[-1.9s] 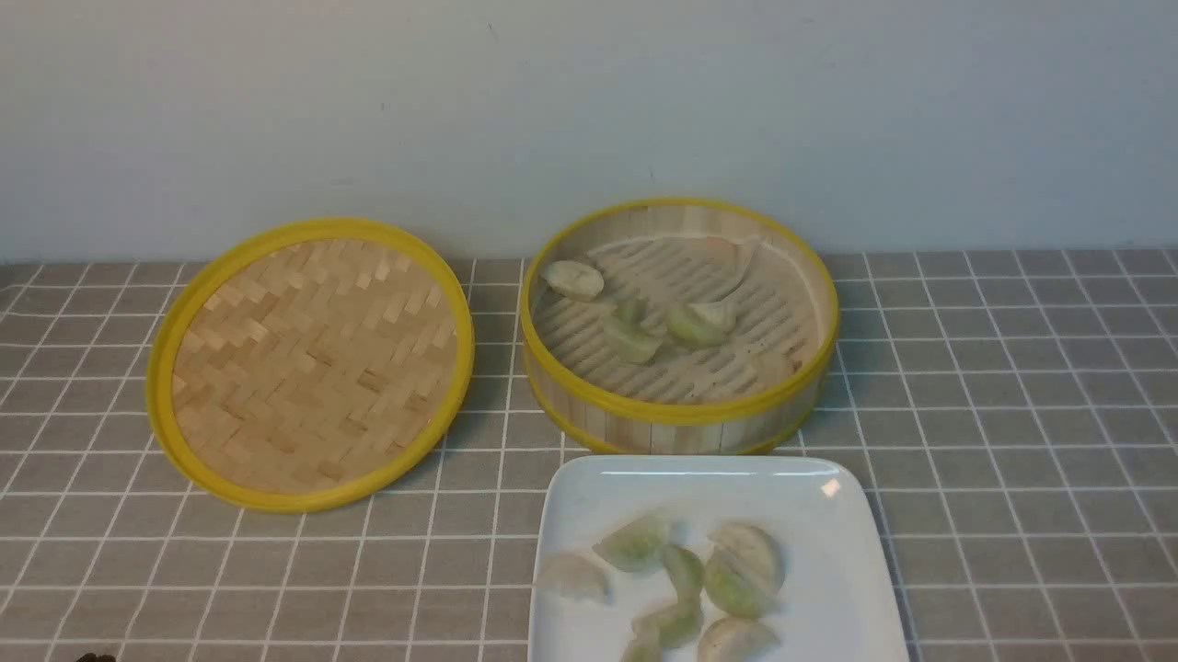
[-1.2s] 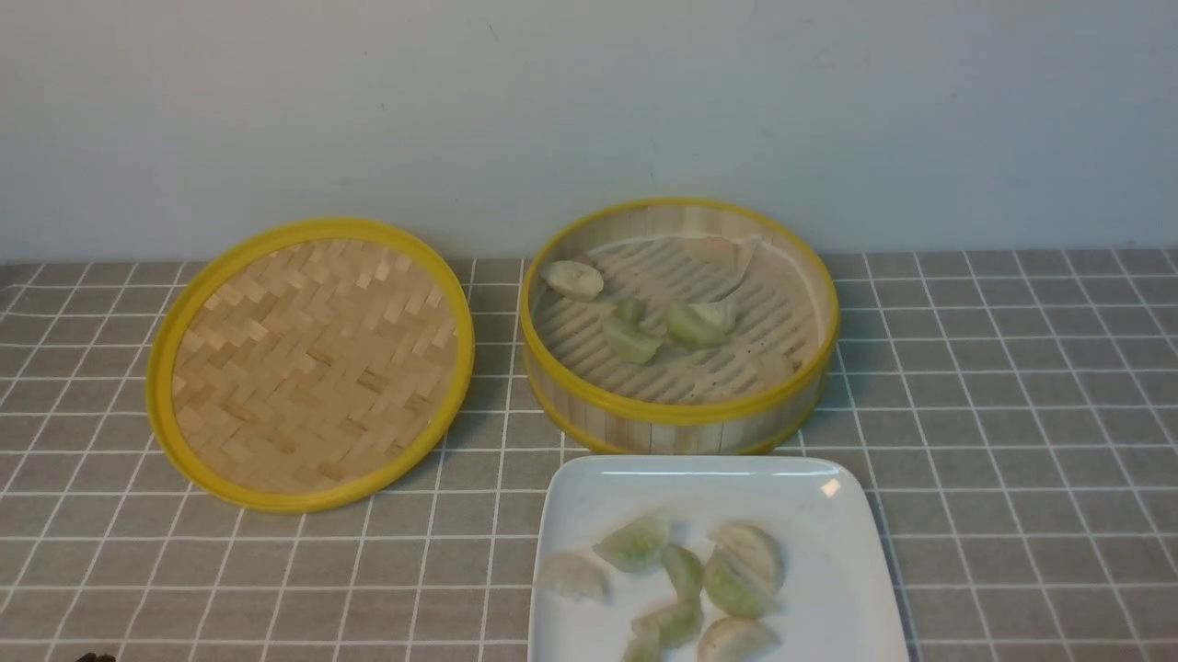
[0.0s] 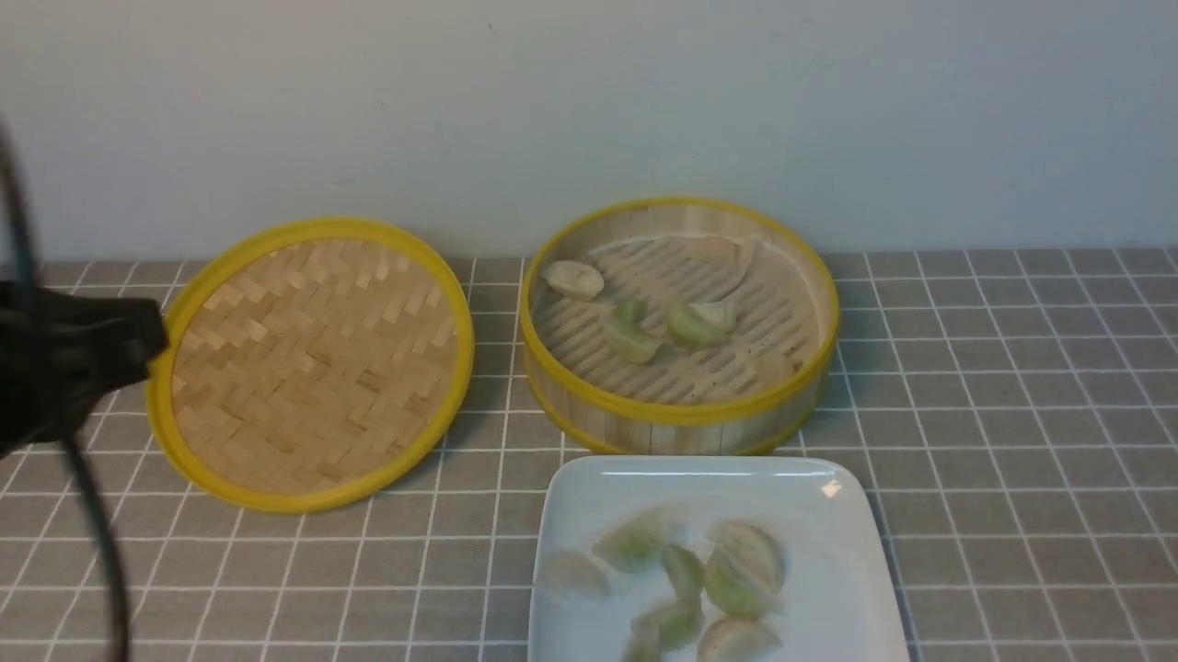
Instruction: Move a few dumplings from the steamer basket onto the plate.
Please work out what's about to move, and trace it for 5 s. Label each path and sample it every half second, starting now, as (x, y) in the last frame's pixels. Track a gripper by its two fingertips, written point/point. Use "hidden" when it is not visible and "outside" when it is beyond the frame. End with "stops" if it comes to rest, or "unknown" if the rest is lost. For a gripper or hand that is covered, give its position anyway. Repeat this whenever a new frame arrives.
green dumpling: (630, 342) (630, 342) (630, 342) hidden hidden hidden (620, 399) (611, 585) (620, 599) stops
robot's left gripper: (157, 329)/(157, 329) (458, 319)/(458, 319) (587, 297)/(614, 306) (601, 315)/(665, 344) (624, 327)/(666, 346) (637, 264)/(684, 284) (612, 416)/(664, 447) (603, 575)/(650, 617) (627, 510)/(692, 557) (452, 456)/(452, 456) (346, 454)/(346, 454)
robot's right gripper: outside outside outside outside outside outside outside outside (1058, 226)/(1058, 226) (837, 207)/(842, 206) (655, 313)/(689, 281)

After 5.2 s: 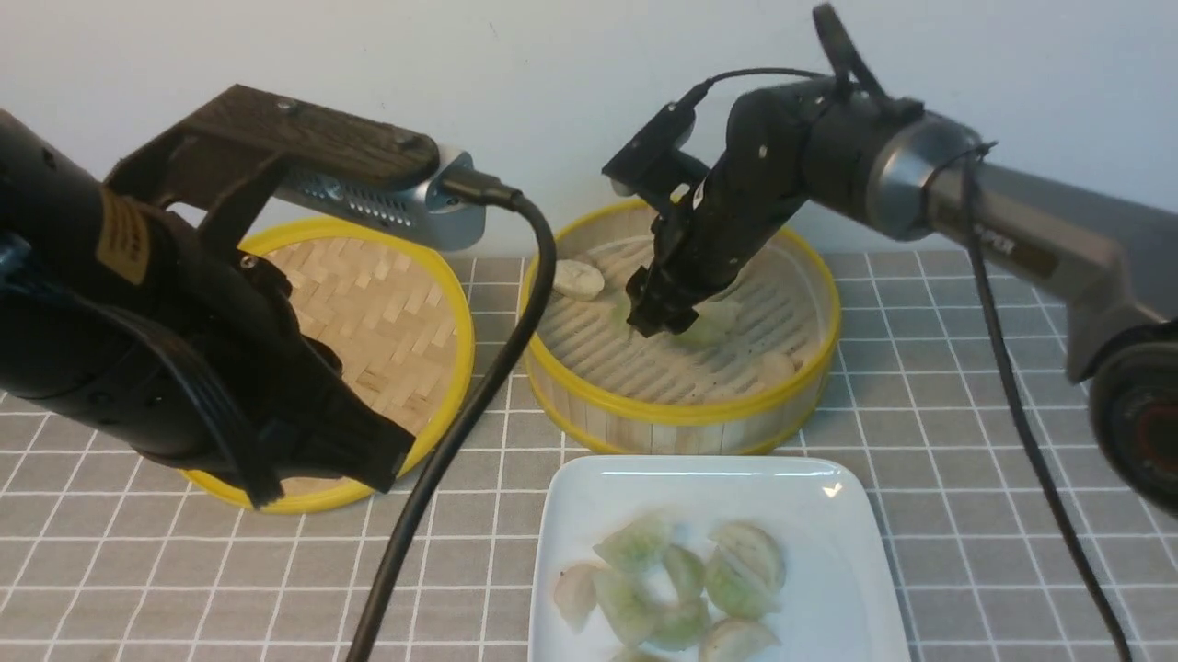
green and white dumpling: (699, 324) hidden (713, 282) (771, 428) (794, 581) (777, 660) stops
robot's left gripper: (340, 451)/(340, 451) (339, 451)/(339, 451) (339, 450)/(339, 450) (338, 450)/(338, 450) (339, 450)/(339, 450) (344, 443)/(344, 443) (389, 375)/(389, 375) (401, 357)/(401, 357) (263, 429)/(263, 429) (208, 483)/(208, 483) (61, 601)/(61, 601)
robot's right gripper: (646, 320)/(678, 284) (666, 330)/(685, 307) (648, 284)/(671, 264) (707, 328)/(736, 309) (746, 613)/(780, 603) (701, 591)/(778, 572) outside outside outside stops

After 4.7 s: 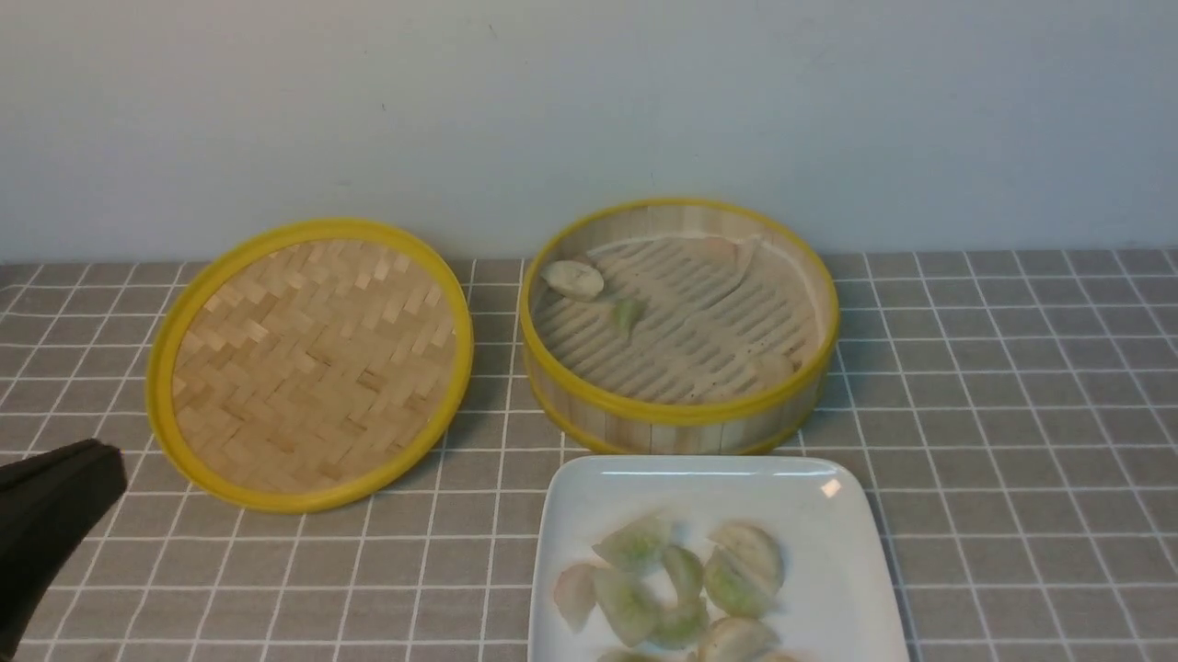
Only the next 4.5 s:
robot's left gripper: (131, 474)/(131, 474) (79, 658)/(79, 658) outside stops

